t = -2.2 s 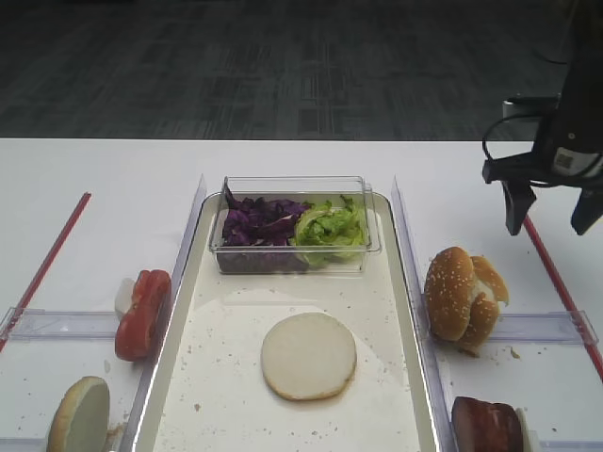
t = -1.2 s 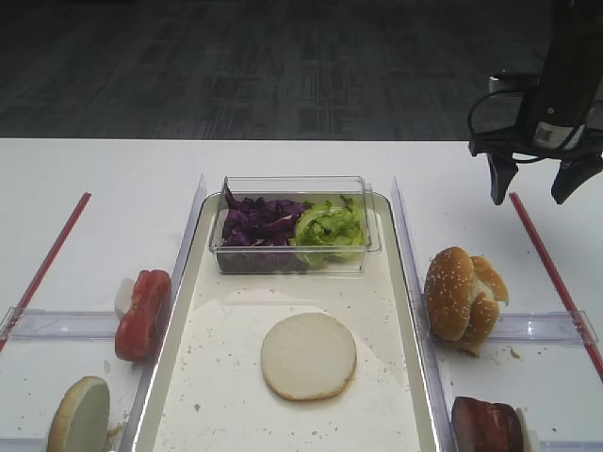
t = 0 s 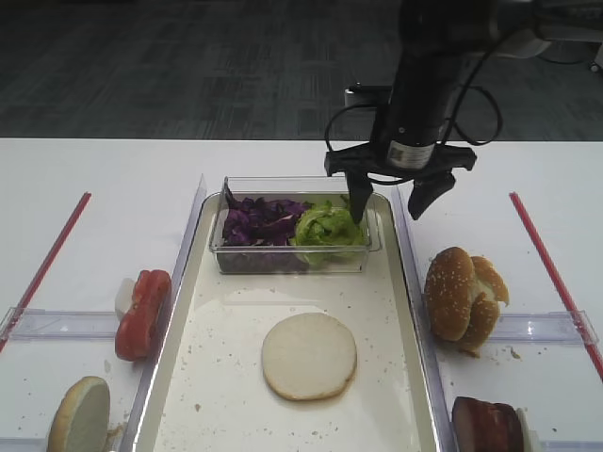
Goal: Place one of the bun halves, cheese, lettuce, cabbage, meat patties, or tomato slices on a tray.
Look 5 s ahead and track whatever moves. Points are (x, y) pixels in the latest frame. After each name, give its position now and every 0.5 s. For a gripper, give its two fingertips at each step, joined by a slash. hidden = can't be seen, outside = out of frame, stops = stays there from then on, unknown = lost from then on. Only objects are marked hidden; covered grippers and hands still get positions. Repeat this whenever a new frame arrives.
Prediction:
green lettuce leaf: (332, 218) (332, 218) (332, 218) (332, 218) (332, 219) (333, 218) (334, 205) (333, 180) (332, 192) (353, 233) (394, 299)
robot's right gripper: (354, 219)/(399, 216) (303, 203)/(349, 201) (304, 218)/(346, 215) (310, 228)/(344, 225) (321, 230)/(338, 228) (329, 229)/(332, 228) (327, 195)/(330, 195) (320, 161)/(324, 160) (310, 159)/(314, 159) (338, 210)/(342, 208) (383, 282)/(388, 280)

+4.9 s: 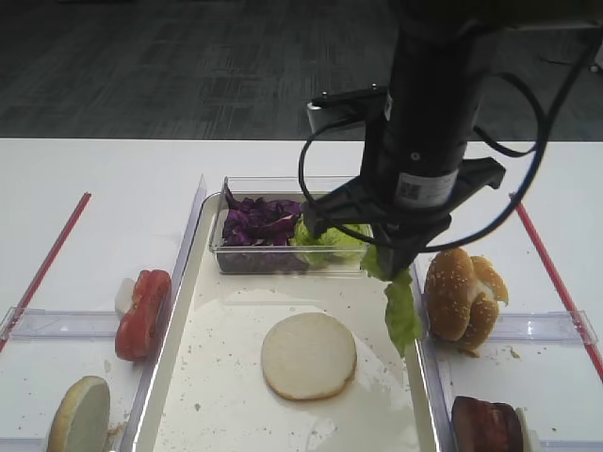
green lettuce leaf: (396, 298) (387, 308) (352, 321) (317, 334) (326, 309) (315, 315) (313, 333) (310, 351) stops
robot's right gripper: (377, 273)/(382, 272) (368, 284)/(373, 283) (305, 319)/(310, 317) (282, 343)/(287, 340) (300, 294)/(305, 293) (293, 297)/(298, 295) (290, 311)/(294, 310) (260, 320)/(319, 298) (257, 321)/(321, 297) (255, 316)/(319, 292) (257, 243)/(319, 231)

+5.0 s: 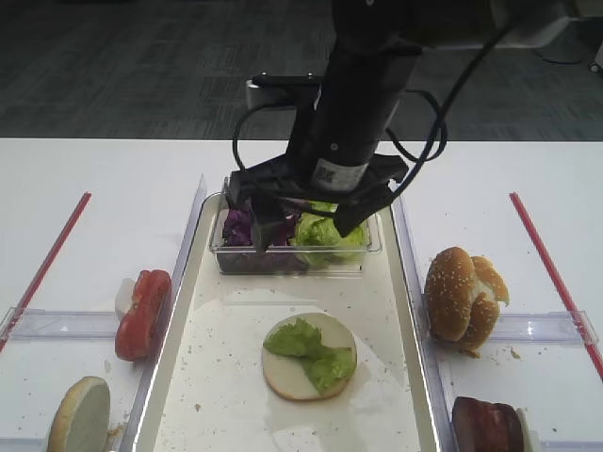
robot's right gripper: (256, 248)/(318, 235) (279, 219)/(338, 210) (402, 177)/(460, 178) (517, 159)/(577, 165) (527, 196)/(588, 201) (566, 250)/outside outside outside outside outside outside

